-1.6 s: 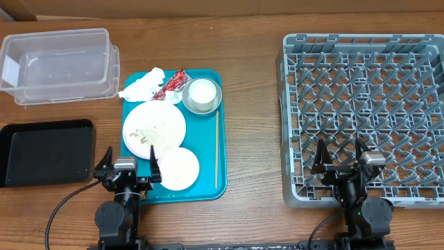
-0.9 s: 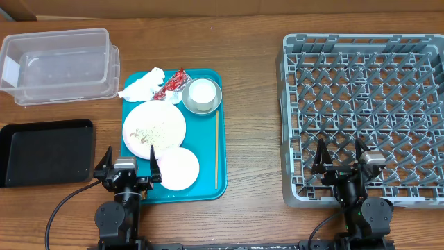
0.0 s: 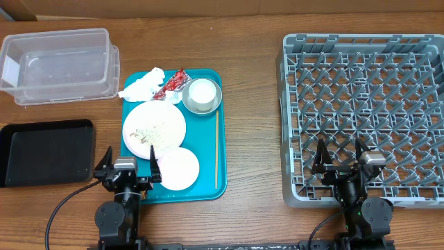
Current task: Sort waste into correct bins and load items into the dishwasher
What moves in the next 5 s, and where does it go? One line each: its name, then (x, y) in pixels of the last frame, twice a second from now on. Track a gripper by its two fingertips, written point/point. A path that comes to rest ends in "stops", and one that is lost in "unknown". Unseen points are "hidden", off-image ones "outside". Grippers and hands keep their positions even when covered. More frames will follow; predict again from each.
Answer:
small pinkish-white bowl: (178, 169) (178, 169) (178, 169) (178, 169) (178, 169) (178, 169) (180, 170) (185, 175) stops
robot's left gripper: (112, 147)/(151, 146) (138, 144)/(172, 151) (168, 152)/(191, 167) (145, 129)/(176, 128) (141, 150)/(161, 143) (138, 156)/(139, 156) (155, 157)/(155, 157) (165, 164)/(165, 164) (162, 144)/(182, 142) (170, 136)/(191, 138) (171, 135)/(189, 136)

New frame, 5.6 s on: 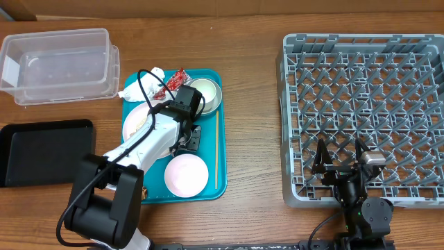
large white plate: (154, 129) (154, 130) (150, 138) (145, 141) (135, 118) (84, 108) (67, 117) (60, 129) (53, 131) (41, 125) (42, 129)
white rice: (153, 129) (153, 130) (149, 138) (144, 141) (134, 118) hidden hidden (63, 152) (60, 157) stops
robot's left gripper: (176, 141)/(190, 143) (177, 144)/(186, 145) (178, 146)/(179, 146) (175, 143)/(175, 143) (167, 119)/(167, 119) (120, 94)/(120, 94) (71, 94)/(71, 94) (69, 107)/(69, 107) (46, 111)/(46, 111) (34, 108)/(34, 108) (23, 112)/(23, 112)

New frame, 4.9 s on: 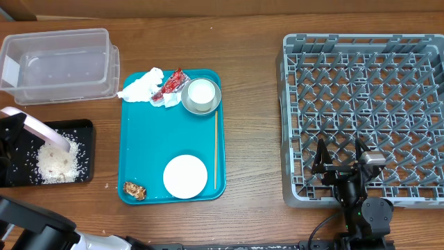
large white plate: (37, 129) (62, 129) (88, 128) (115, 130) (140, 137) (151, 141) (154, 143) stops
robot's left gripper: (24, 114)/(24, 114) (24, 117)/(24, 116) (47, 120)/(47, 120) (135, 116)/(135, 116) (179, 122)/(179, 122) (169, 132)/(186, 131) (154, 81)/(188, 75) (140, 81)/(161, 62) (150, 100)/(170, 81) (154, 98)/(164, 89) (168, 95)/(168, 95)

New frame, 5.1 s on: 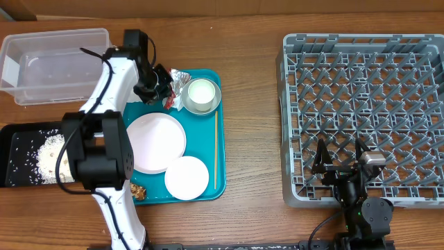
red foil wrapper: (176, 87) (155, 46) (78, 29) (81, 66) stops
crumpled white napkin: (140, 86) (140, 86) (140, 86) (140, 86) (140, 86) (140, 86) (140, 86) (142, 88) (139, 71) (108, 64) (68, 73)
small white napkin: (176, 98) (164, 61) (92, 42) (87, 74) (83, 74) stops
robot's left gripper: (169, 92)/(169, 92) (146, 56)/(146, 56) (72, 43)/(72, 43) (59, 71)/(74, 43) (102, 60)/(117, 35) (126, 84)/(152, 66) (123, 86)/(150, 77) (143, 88)/(163, 83) (154, 82)/(155, 82) (76, 8)/(76, 8) (42, 62)/(71, 43)

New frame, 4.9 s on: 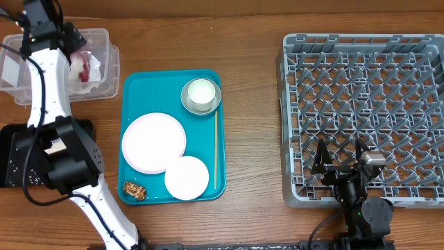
crumpled white napkin: (71, 70) (61, 79) stops
brown food scrap: (135, 190) (135, 190) (135, 190) (135, 190) (135, 190) (136, 189) (137, 188) (144, 196) (143, 189) (125, 161) (75, 143)
robot's left gripper: (40, 57)/(69, 38) (40, 76)/(74, 51) (59, 119)/(61, 117) (89, 172)/(89, 172) (115, 208)/(128, 187) (124, 207)/(137, 185) (125, 199)/(135, 181) (130, 202)/(137, 190) (132, 196)/(133, 194) (116, 170)/(117, 170) (64, 147)/(64, 147)

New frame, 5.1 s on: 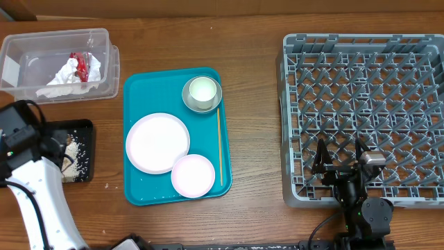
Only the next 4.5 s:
brown food scrap: (65, 140) hidden (64, 157) hidden (64, 157) stops
robot's left gripper: (53, 150)/(53, 150) (48, 173)/(55, 138) (82, 143)/(96, 112) (122, 154)/(146, 128) (81, 141)/(96, 107) (58, 158)/(67, 121) stops
robot's right gripper: (320, 140)/(356, 139) (320, 140)/(356, 139) (320, 140)/(356, 139) (320, 140)/(356, 139) (320, 140)/(356, 139) (318, 140)/(353, 138) (302, 179)/(306, 151) (295, 141)/(311, 128) (184, 186)/(211, 161) (162, 195)/(185, 173)

